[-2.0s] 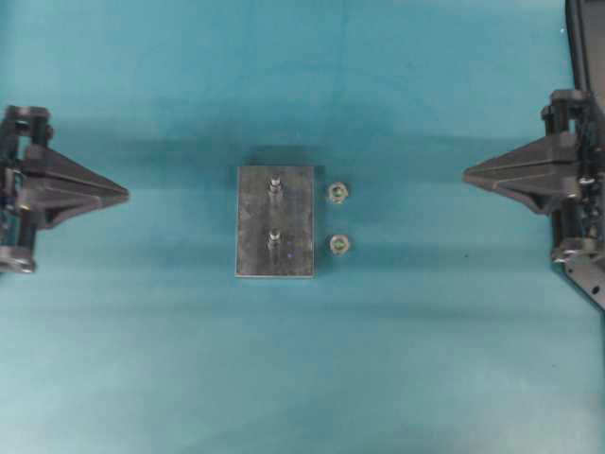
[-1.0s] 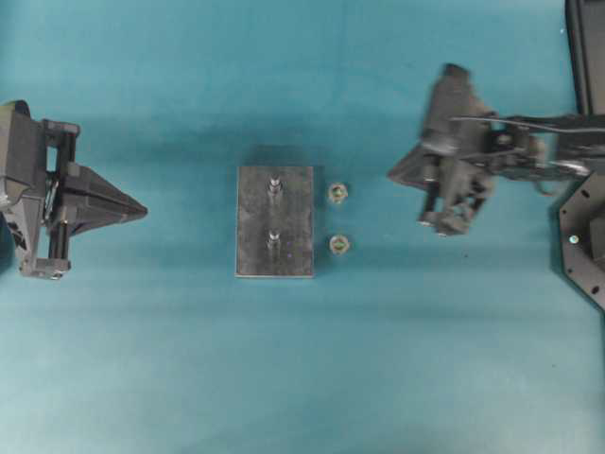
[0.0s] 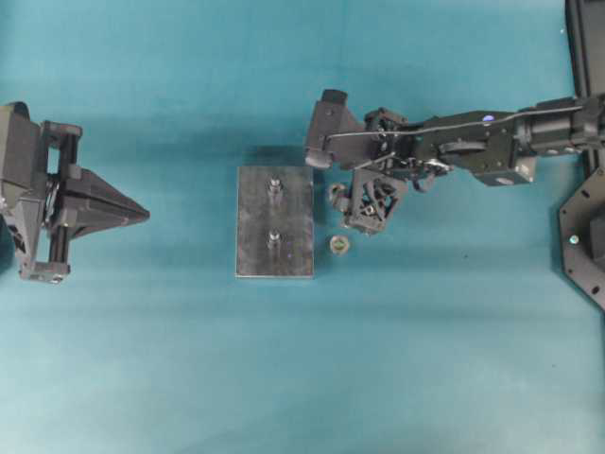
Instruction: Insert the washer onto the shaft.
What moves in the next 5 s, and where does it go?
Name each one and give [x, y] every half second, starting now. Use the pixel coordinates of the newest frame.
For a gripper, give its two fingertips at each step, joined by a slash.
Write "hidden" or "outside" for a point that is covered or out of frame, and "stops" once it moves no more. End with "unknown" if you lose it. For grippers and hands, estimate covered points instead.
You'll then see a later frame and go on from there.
metal washer: [337, 193] [337, 193] [337, 192] [329, 188] [289, 185] [278, 183] stops
robot's right gripper: [336, 204]/[347, 162] [336, 206]/[347, 164] [339, 201]/[343, 184] [330, 194]/[334, 176] [287, 191]/[290, 171] [278, 182]/[281, 163] [278, 184]/[282, 164] [275, 187]/[279, 167] [272, 188]/[276, 169] [268, 204]/[277, 154] [279, 212]/[286, 170]

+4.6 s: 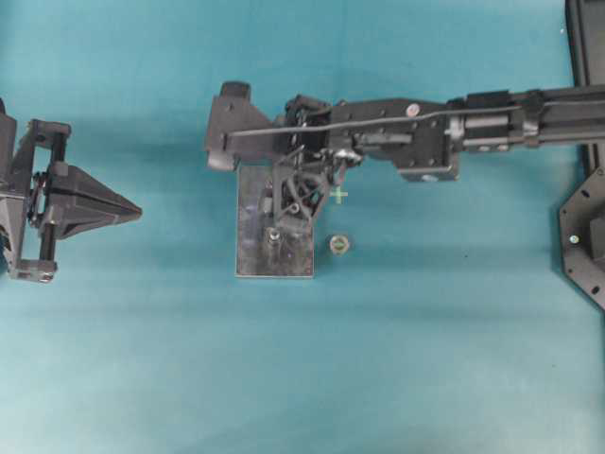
metal washer: [339, 245] [339, 245] [339, 245] [339, 245] [339, 245] [339, 245] [337, 248] [308, 238] [277, 233] stops
robot's right gripper: [268, 205]/[276, 159] [283, 207]/[290, 166] [333, 251]/[336, 207] [336, 258]/[340, 217] [347, 263]/[350, 222] [341, 264]/[345, 225] [339, 256]/[341, 237] [314, 244]/[316, 224] [279, 243]/[282, 222] [278, 240]/[281, 220] [280, 253]/[285, 214]

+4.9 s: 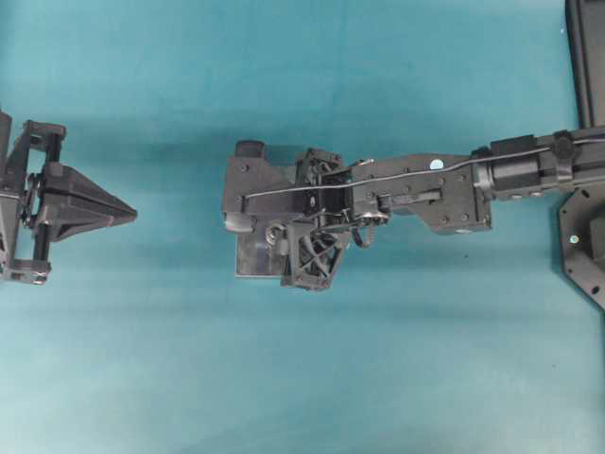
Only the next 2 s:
robot's right gripper: [281, 247]/[284, 220] [269, 273]/[274, 225] [269, 239]/[275, 198] [275, 271]/[278, 230] [297, 239]/[302, 197]

